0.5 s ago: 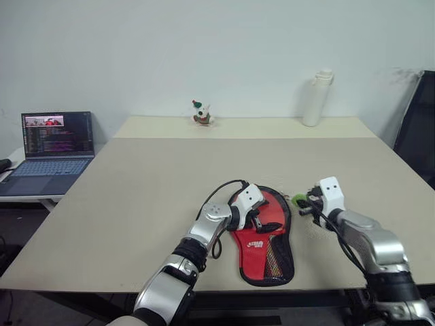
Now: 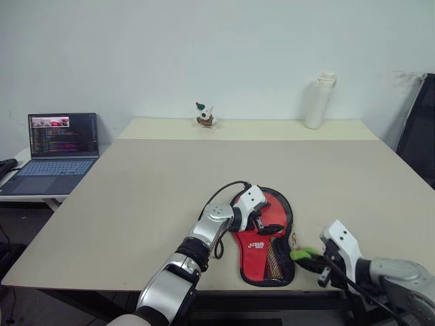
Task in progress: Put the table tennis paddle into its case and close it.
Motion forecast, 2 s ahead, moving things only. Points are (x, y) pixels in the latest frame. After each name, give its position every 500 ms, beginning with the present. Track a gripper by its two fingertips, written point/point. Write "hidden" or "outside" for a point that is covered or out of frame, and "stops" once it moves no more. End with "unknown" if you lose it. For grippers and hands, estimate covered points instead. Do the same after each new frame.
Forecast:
green plush zipper charm: (303, 254) (300, 306) (295, 313) (309, 312) (295, 300)
left gripper: (284, 227)/(271, 204) (285, 228)/(271, 205) (285, 228)/(272, 206) (286, 227)/(273, 205) (250, 225)/(237, 202)
right gripper: (294, 259)/(304, 253) (290, 317)/(300, 307) (287, 324)/(299, 312) (281, 319)/(285, 299) (291, 221)/(299, 210)

